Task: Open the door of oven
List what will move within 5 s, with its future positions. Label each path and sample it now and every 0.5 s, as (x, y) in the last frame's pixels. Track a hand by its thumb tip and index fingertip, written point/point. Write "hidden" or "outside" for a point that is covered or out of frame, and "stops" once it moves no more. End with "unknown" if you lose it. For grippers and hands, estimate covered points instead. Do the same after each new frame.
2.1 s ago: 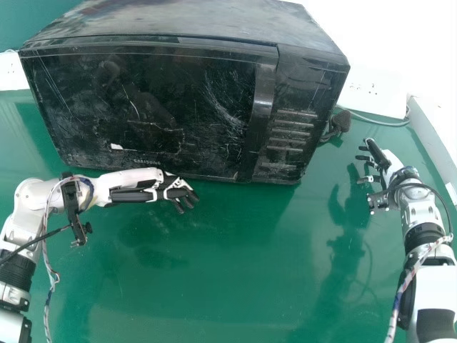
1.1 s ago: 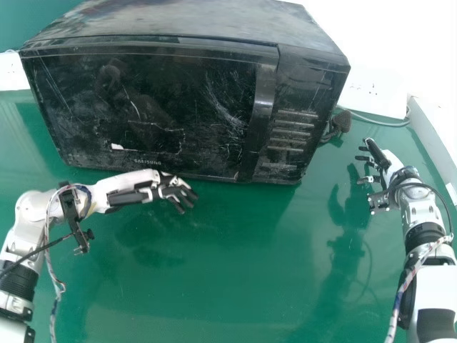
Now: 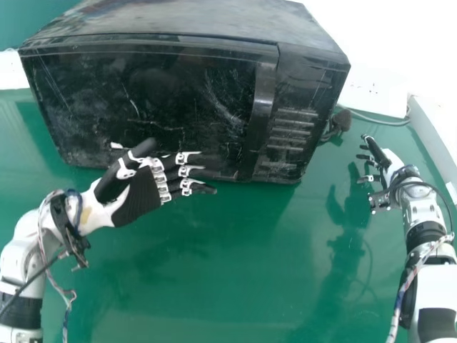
left robot hand: (154, 141)/(220, 157) (150, 132)/(223, 149) (145, 119)/(218, 133) (146, 117)/(215, 125) (161, 118)/(219, 126) (171, 113)/(221, 122) (185, 108)/(231, 117) (197, 109)/(237, 116) (207, 116)/(237, 123) (218, 116)/(246, 124) (232, 116)/(256, 126)

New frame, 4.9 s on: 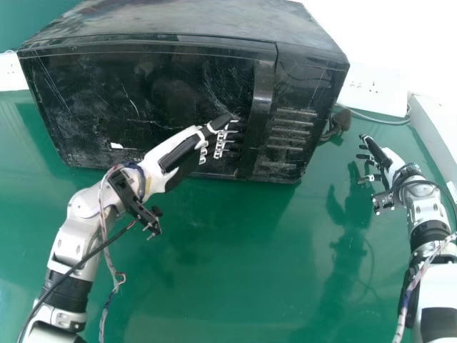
black microwave door: (154, 109) (155, 107) (159, 104) (164, 103) (169, 102) (163, 104) (163, 104) (162, 104) (161, 105) (161, 108) (161, 110)
left robot hand: (230, 116)/(255, 125) (239, 116)/(260, 130) (246, 116)/(266, 131) (253, 117)/(270, 131) (259, 118)/(274, 132) (281, 126)/(293, 140) (283, 124)/(294, 140) (281, 126)/(294, 140) (279, 127)/(295, 142) (278, 128)/(298, 145) (278, 128)/(300, 149)

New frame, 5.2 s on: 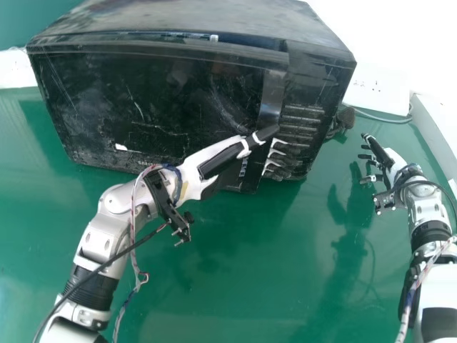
black microwave door: (161, 111) (160, 115) (159, 119) (158, 123) (156, 126) (152, 131) (148, 136) (143, 141) (135, 146) (127, 152) (118, 158)
left robot hand: (278, 128)/(301, 151) (277, 134)/(301, 162) (273, 138)/(299, 173) (266, 140)/(297, 180) (258, 142)/(297, 181) (247, 154)/(293, 188) (228, 169)/(285, 200) (200, 185)/(266, 217) (159, 202)/(233, 243) (118, 218)/(200, 268) (83, 235)/(172, 282)

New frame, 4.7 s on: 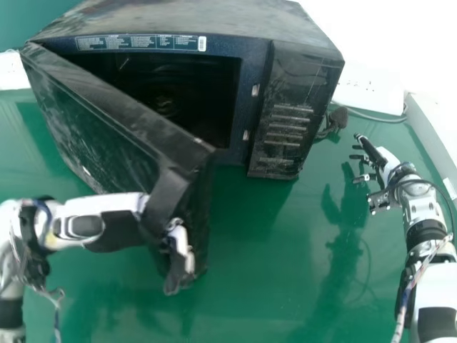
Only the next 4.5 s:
black microwave door: (124, 154) (114, 160) (103, 166) (91, 172) (69, 184) (49, 187) (31, 180) (27, 183) (26, 189) (26, 195)
left robot hand: (101, 225)/(186, 279) (71, 242)/(162, 284) (41, 260)/(138, 290) (14, 273)/(113, 294) (0, 281)/(51, 301) (0, 285)/(7, 292) outside outside outside outside
right robot hand: (361, 137)/(354, 136) (360, 137)/(353, 136) (358, 138)/(351, 137) (358, 138)/(351, 138) (363, 141)/(356, 141) (364, 144)/(358, 145) (366, 148)/(361, 149) (368, 150)/(362, 149) stops

